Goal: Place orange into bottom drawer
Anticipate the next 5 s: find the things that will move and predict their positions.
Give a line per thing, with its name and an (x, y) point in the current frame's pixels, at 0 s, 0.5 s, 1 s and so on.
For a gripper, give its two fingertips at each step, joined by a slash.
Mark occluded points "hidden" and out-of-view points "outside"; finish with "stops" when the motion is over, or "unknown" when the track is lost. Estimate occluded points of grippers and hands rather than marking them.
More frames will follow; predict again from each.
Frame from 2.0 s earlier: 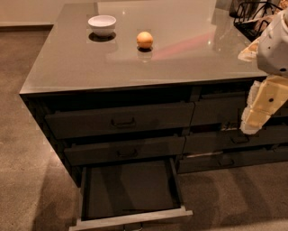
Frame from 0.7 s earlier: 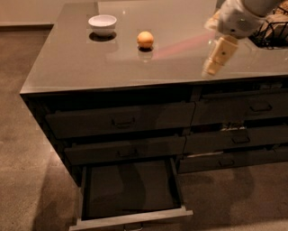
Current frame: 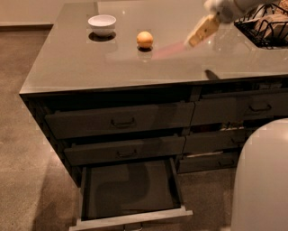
orange: (145, 40) (145, 40) (145, 40) (145, 40) (145, 40) (145, 40) (144, 40) (147, 35) (158, 23) (172, 23) (198, 28)
robot gripper: (187, 45)/(206, 5) (185, 42)/(207, 2) (175, 38)/(199, 3) (159, 33)/(186, 8) (141, 31)/(169, 18) (137, 34)/(159, 25) (136, 37)/(147, 32) (140, 34)/(146, 28) (151, 22)/(155, 15) (166, 24)/(170, 15) (191, 31)/(195, 19)

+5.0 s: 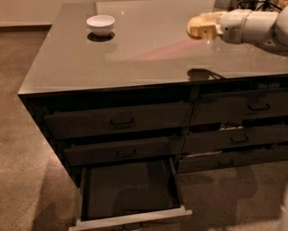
orange: (198, 28) (208, 35) (218, 43) (196, 80) (188, 102) (186, 119) (184, 143) (181, 144) (178, 153) (175, 163) (171, 166)
robot gripper: (191, 31)/(195, 19) (201, 38)/(206, 26) (211, 46)/(216, 33) (189, 84)/(194, 68) (181, 106)/(185, 90) (180, 124)/(183, 108) (180, 148)/(181, 132) (177, 150)/(179, 134) (174, 159)/(176, 144) (171, 169)/(172, 153) (168, 172)/(169, 157)

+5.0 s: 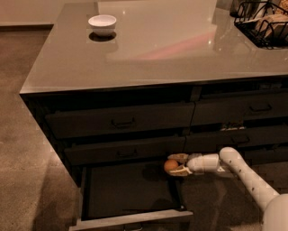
orange: (171, 166) (168, 172) (165, 178) (163, 182) (161, 187) (158, 191) (154, 194) (155, 196) (158, 200) (154, 196) (154, 197)
robot gripper: (168, 172)/(169, 157) (165, 178)/(165, 164) (162, 185)/(162, 170) (161, 189)/(159, 175) (160, 194)/(157, 179) (157, 198)/(153, 184) (153, 202)/(148, 187) (154, 205)/(147, 186) (157, 211)/(147, 178) (156, 210)/(147, 181) (155, 208)/(148, 187)

